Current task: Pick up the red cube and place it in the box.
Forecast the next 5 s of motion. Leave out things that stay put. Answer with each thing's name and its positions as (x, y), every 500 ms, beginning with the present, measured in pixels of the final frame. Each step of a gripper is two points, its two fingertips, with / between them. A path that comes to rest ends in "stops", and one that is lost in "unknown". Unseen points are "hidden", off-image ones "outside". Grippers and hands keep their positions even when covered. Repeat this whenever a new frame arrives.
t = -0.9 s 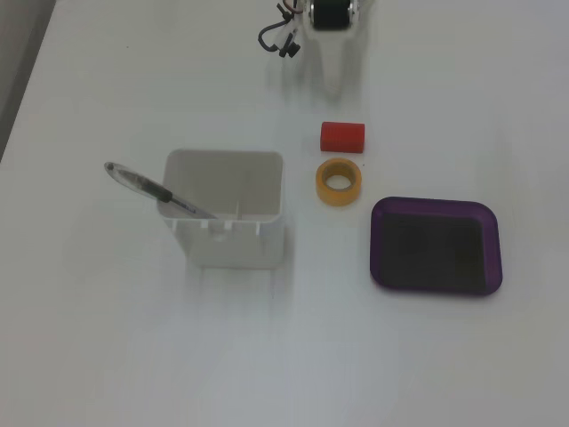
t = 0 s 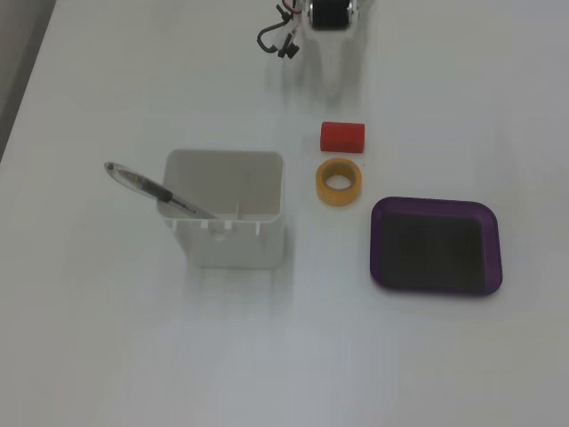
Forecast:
red cube: (342, 137) (342, 137) (342, 137) (342, 137) (342, 137) (342, 137) (343, 130) (382, 91) (430, 107) (449, 187) (440, 224)
gripper: (330, 87)/(330, 87) (329, 85)/(331, 86) (332, 92)/(334, 111) (348, 114)/(351, 140) (347, 123)/(350, 147) (345, 126)/(349, 150) (345, 129)/(347, 136) (375, 109)/(378, 113) (441, 103)/(448, 103) (466, 208)/(472, 210) (448, 226)/(453, 231)

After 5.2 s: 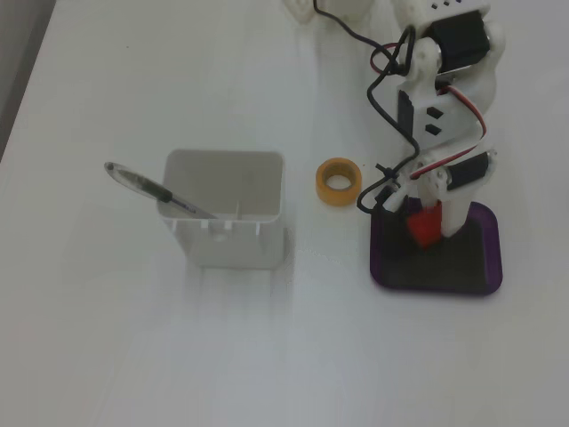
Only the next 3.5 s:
gripper: (436, 219)/(444, 226) (444, 197)/(460, 212) (405, 138)/(417, 152) (352, 49)/(358, 61) (321, 73)/(321, 79) (318, 88)/(317, 95) (318, 86)/(318, 86) (318, 86)/(318, 86)

